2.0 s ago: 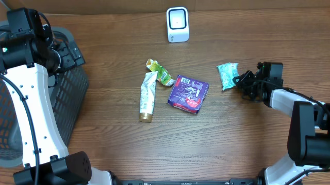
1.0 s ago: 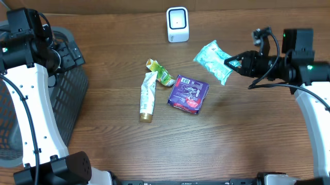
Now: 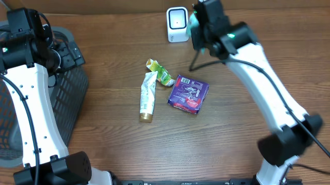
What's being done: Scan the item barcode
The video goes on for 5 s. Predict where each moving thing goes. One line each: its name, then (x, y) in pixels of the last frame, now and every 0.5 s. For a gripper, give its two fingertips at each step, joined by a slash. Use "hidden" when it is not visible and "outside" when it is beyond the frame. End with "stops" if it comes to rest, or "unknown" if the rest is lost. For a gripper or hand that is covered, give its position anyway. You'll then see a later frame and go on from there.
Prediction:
teal wipes packet: (196, 30) (195, 11) (189, 5) (188, 10) (186, 14) (184, 16) (184, 17) (191, 25) (266, 67) (279, 83) (289, 96)
robot's right gripper: (205, 31)/(206, 31) (197, 1)/(197, 1) outside (188, 9)/(189, 9) (193, 15)/(193, 15) (183, 16)/(183, 16) (184, 18)/(184, 18) (206, 31)/(206, 31) (278, 68)/(279, 69) (296, 93)/(303, 104) (260, 67)/(276, 83)

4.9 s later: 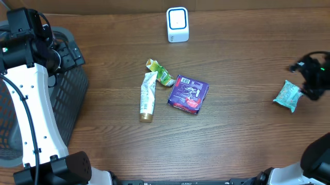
purple pack: (188, 94) (188, 94) (187, 94) (186, 91) (186, 70) (188, 48) (202, 20) hidden (193, 2) (189, 7) (188, 8)
robot's right gripper: (282, 69)/(297, 88) (191, 94)/(208, 104) (186, 101)/(197, 111) (190, 109)/(191, 109) (196, 73)/(196, 73) (196, 66)/(197, 66) (209, 50)/(210, 50) outside (201, 6)/(202, 5) (198, 14)/(198, 14) (197, 13)/(197, 13)

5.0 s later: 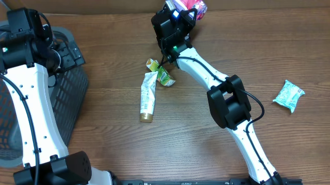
purple pack: (188, 8) (185, 9) (176, 29) (276, 52) (281, 83) (284, 85) stops
green tea pouch: (161, 72) (161, 72) (161, 72) (161, 72) (161, 72) (161, 72) (161, 72) (162, 75) (162, 76) hidden (182, 87)
robot's right gripper: (197, 13)/(197, 13) (194, 15)/(194, 15) (199, 44)/(199, 44) (282, 66)/(283, 66) (280, 88)/(284, 92) (252, 57)/(273, 70) (168, 70)/(189, 70) (163, 77)/(176, 78) (176, 90)/(180, 90) (177, 93)/(193, 88) (164, 74)/(183, 67)

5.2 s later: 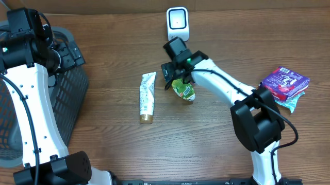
green tea pouch: (182, 87) (174, 98) (176, 96) (170, 99) (162, 93) (162, 90) (163, 89) (161, 88) (157, 87) (172, 90) (185, 94)
robot's right gripper: (167, 73)/(186, 68) (177, 103)/(195, 97) (190, 83)/(204, 83) (183, 109)/(196, 108) (154, 108)/(171, 105) (157, 86)/(175, 86) (175, 75)/(192, 81) (163, 82)/(175, 88) (154, 88)/(163, 91) (172, 94)/(173, 94) (183, 98)/(197, 93)

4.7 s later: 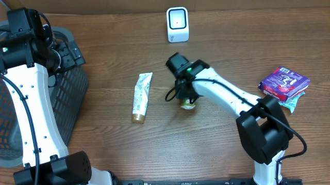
green tea pouch: (187, 94) (184, 94) (181, 95) (181, 94) (181, 94) (185, 81) (197, 53) (211, 32) (201, 36) (188, 45) (190, 51)
robot's right gripper: (188, 94)/(192, 93) (173, 100)/(188, 94) (164, 95)/(184, 92) (173, 88)/(192, 91) (181, 93)/(184, 94) (180, 77)/(180, 77) (190, 46)/(190, 47) (211, 26)/(210, 26) (211, 27)/(210, 27) (176, 49)/(176, 49) (172, 50)/(172, 51)

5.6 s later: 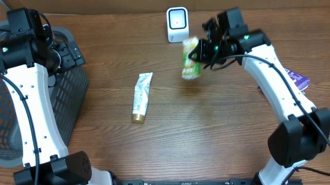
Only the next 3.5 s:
green tea pouch: (191, 58) hidden (174, 6) (173, 7) hidden (243, 64) (251, 75) (256, 78)
robot's right gripper: (192, 55)/(193, 55) (190, 4)/(192, 3) (179, 18)/(180, 18) (177, 16)/(179, 15) (179, 31)/(180, 30) (243, 60)/(244, 60) (252, 74)/(253, 75) (266, 74)/(278, 85)

